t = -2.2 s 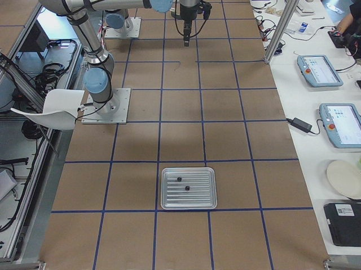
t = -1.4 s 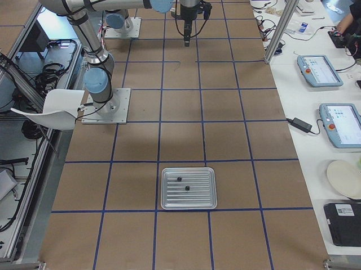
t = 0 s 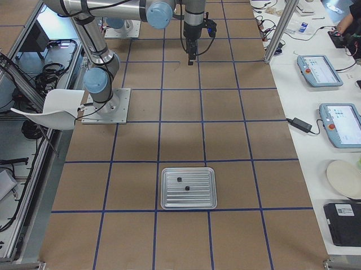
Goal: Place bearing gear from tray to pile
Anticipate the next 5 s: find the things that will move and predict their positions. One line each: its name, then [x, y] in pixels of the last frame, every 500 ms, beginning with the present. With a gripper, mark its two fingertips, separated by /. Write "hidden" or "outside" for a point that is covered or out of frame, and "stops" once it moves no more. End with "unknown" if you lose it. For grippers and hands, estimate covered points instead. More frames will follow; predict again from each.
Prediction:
small black bearing gear: [179, 179] [179, 179] [179, 179] [179, 179] [179, 179] [180, 180] [181, 182] [182, 184] [182, 181] [185, 167] [192, 119]
robot's right gripper: [188, 53]/[190, 64] [193, 84]/[200, 98] [192, 131]/[200, 146] [185, 160]/[195, 176] [179, 168]/[187, 183] [174, 170]/[182, 185] [175, 171]/[182, 185] [174, 173]/[180, 185] [176, 178]/[178, 182] [181, 163]/[183, 168] [198, 109]/[199, 113]

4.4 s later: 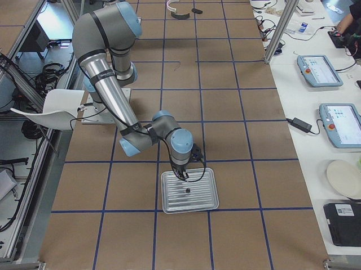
small black bearing gear: [183, 178] [191, 129] [199, 81] [199, 67] [197, 62] [196, 56] hidden [195, 55] stops
robot's left gripper: outside outside outside outside outside outside outside [198, 18]/[199, 25] [199, 36]/[199, 45] [198, 44]/[197, 53] [197, 47]/[196, 54]
robot's right gripper: [178, 170]/[180, 175] [196, 121]/[197, 125] [201, 76]/[200, 79] [199, 52]/[198, 55] [195, 51]/[194, 54] [201, 50]/[199, 59] [210, 68]/[212, 79] [207, 103]/[212, 117] [189, 152]/[196, 168] [191, 173]/[199, 188] [189, 179]/[197, 193]

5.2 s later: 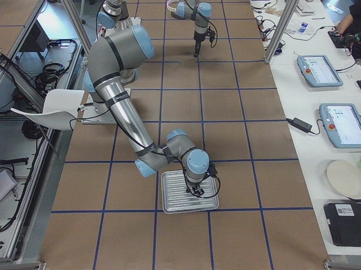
small black bearing gear: [195, 55] [195, 55] [198, 46] [201, 31] [197, 21] [194, 15] hidden hidden hidden hidden hidden
small black bearing gear: [188, 191] [193, 194] [195, 196] [195, 196] [194, 186] [196, 165] [200, 117] [203, 68] [200, 54] [200, 57] [200, 59]
robot's left gripper: [196, 48]/[196, 55] [195, 51]/[195, 56] [197, 48]/[197, 51] [201, 27]/[201, 29] [198, 14]/[198, 15] [195, 11]/[194, 13] [197, 8]/[195, 13] [202, 7]/[199, 14] [202, 11]/[201, 18] [201, 17]/[200, 24] [200, 22]/[200, 30]
robot's right gripper: [188, 181]/[195, 193] [186, 184]/[192, 195] [186, 186]/[191, 195] [187, 189]/[190, 193] [187, 186]/[190, 190] [186, 155]/[187, 160] [200, 104]/[201, 108] [203, 65]/[203, 68] [200, 50]/[200, 53] [202, 48]/[202, 53] [212, 42]/[212, 53]

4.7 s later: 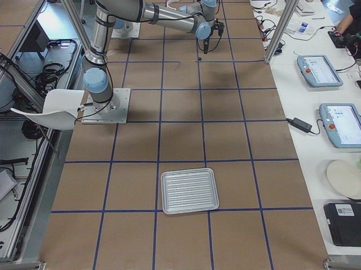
robot's left gripper: [201, 18]/[200, 25] [200, 26]/[200, 34] [200, 42]/[200, 50] [201, 50]/[201, 58] [202, 54]/[202, 60] [202, 55]/[202, 59] [201, 55]/[202, 58] [202, 56]/[202, 58] [205, 45]/[205, 47] [206, 23]/[205, 25] [202, 8]/[201, 9]
robot's right gripper: [205, 46]/[205, 53] [213, 41]/[214, 52] [201, 32]/[203, 43] [196, 28]/[198, 40] [196, 27]/[198, 38] [197, 26]/[198, 37] stops

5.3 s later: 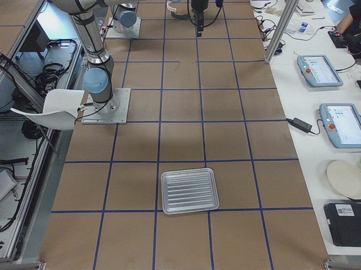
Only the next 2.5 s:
robot's left gripper: [198, 2]/[197, 4] [190, 7]/[190, 8] [190, 5]/[188, 8] outside/[192, 3] outside outside

